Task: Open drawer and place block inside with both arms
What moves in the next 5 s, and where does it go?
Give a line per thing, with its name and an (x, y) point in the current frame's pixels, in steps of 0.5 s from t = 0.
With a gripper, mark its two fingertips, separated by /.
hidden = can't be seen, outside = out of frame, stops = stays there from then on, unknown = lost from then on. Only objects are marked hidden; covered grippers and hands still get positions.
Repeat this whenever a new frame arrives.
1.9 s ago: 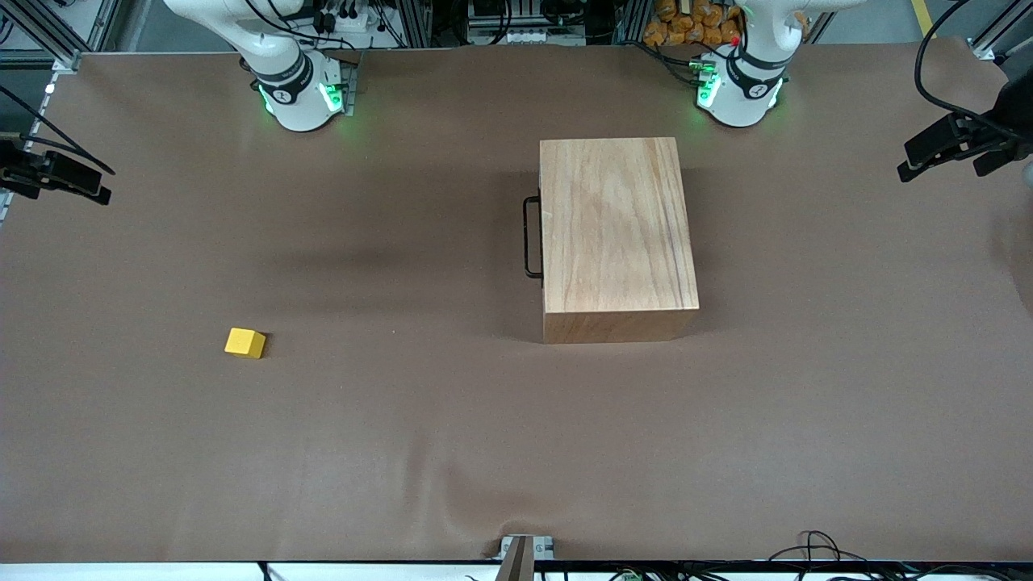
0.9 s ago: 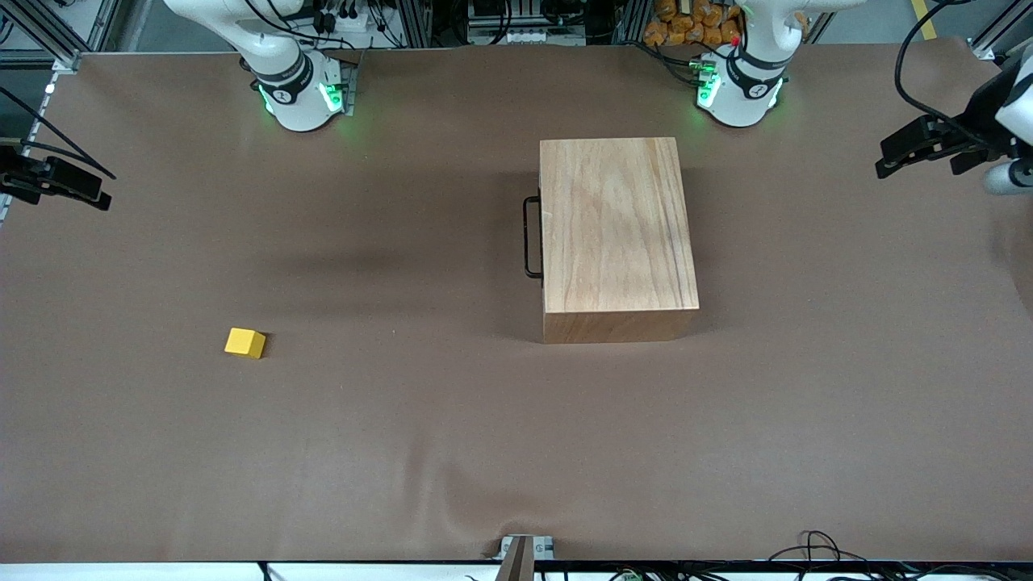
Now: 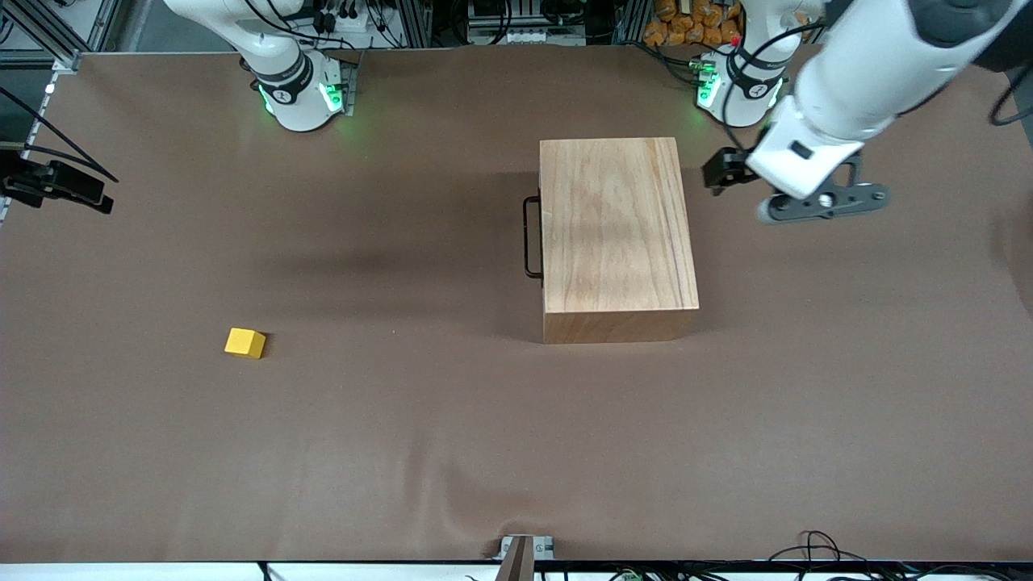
wooden drawer with black handle: (605, 237) (605, 237) (605, 237) (605, 237) (605, 237) (605, 237) (605, 237) (605, 237) (597, 237) (587, 237) (570, 237)
robot's left gripper: (714, 190)/(777, 182) (614, 195)/(673, 182) (529, 205)/(583, 191) (499, 222)/(549, 208) (478, 232)/(525, 221) (484, 242)/(528, 232) (484, 240)/(527, 231) (484, 239)/(527, 230) (477, 239)/(520, 232) (460, 238)/(504, 232) (445, 234)/(489, 230)
robot's right gripper: (45, 202)/(109, 207) (51, 202)/(114, 207) (55, 202)/(118, 208) (39, 207)/(101, 215) (37, 243)/(99, 251) (53, 309)/(113, 317) (78, 383)/(133, 391) (99, 400)/(151, 408) (136, 373)/(184, 381) (187, 364)/(231, 369) (213, 347)/(254, 352)

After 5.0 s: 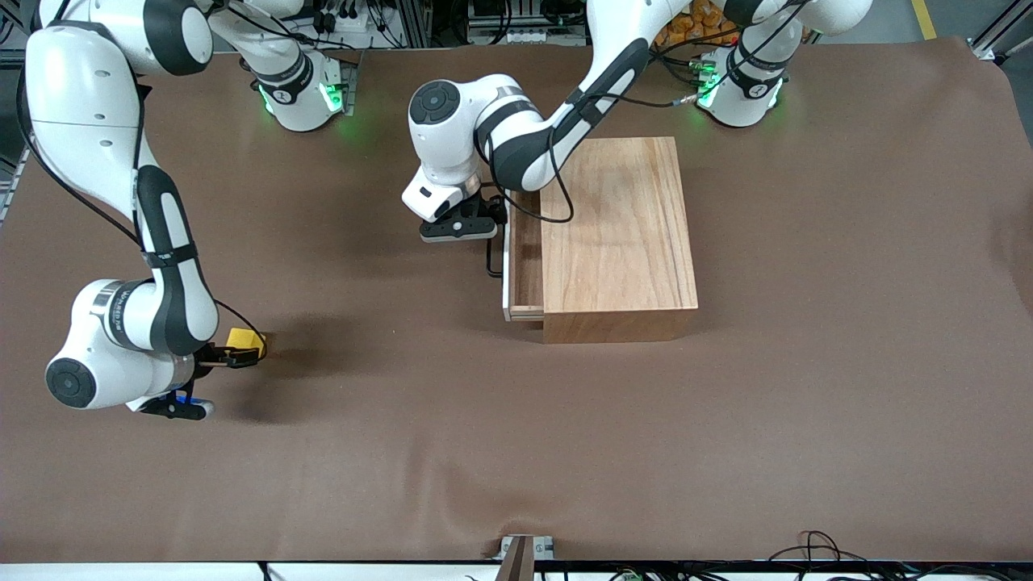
yellow block: (245, 344) (245, 344) (240, 346) (148, 369) (64, 361) (74, 350) (223, 333) (376, 278) (446, 245) (482, 252) (489, 252)
wooden drawer with black handle: (570, 237) (557, 237) (549, 237) (528, 237) stops
robot's left gripper: (445, 234)/(489, 230) (429, 230)/(474, 228) (423, 231)/(468, 230) (403, 222)/(448, 225) (384, 206)/(430, 211) (397, 205)/(450, 208) (452, 208)/(511, 206) (552, 234)/(616, 236) (646, 253)/(710, 259) (735, 263)/(799, 270) (800, 207)/(869, 216)
robot's right gripper: (213, 347)/(254, 352) (224, 340)/(264, 345) (232, 345)/(255, 347) (147, 370)/(175, 364) (49, 373)/(84, 350) (55, 373)/(73, 339) (210, 354)/(206, 322) (399, 286)/(389, 257) (450, 255)/(446, 227) (486, 265)/(484, 239) (499, 265)/(498, 232)

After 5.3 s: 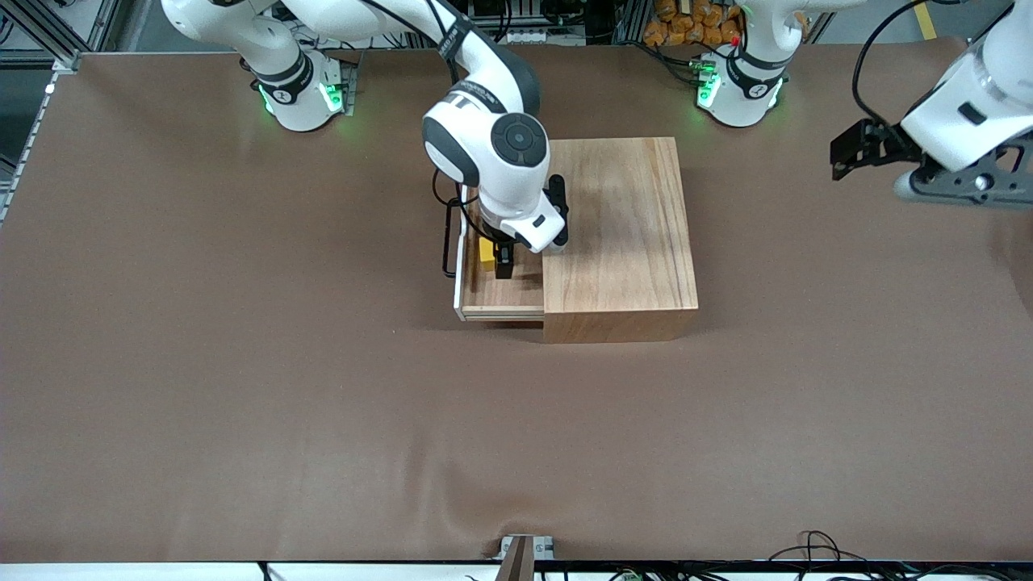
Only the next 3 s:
robot's left gripper: (836, 175)/(909, 181) (889, 153)/(966, 154) (916, 163)/(994, 163) (926, 182)/(1001, 180) stops
robot's right gripper: (501, 269)/(499, 226) (453, 249)/(466, 201) (250, 285)/(296, 240) (162, 271)/(227, 247) (100, 236)/(166, 227) (65, 201)/(128, 204) (63, 189)/(126, 192)

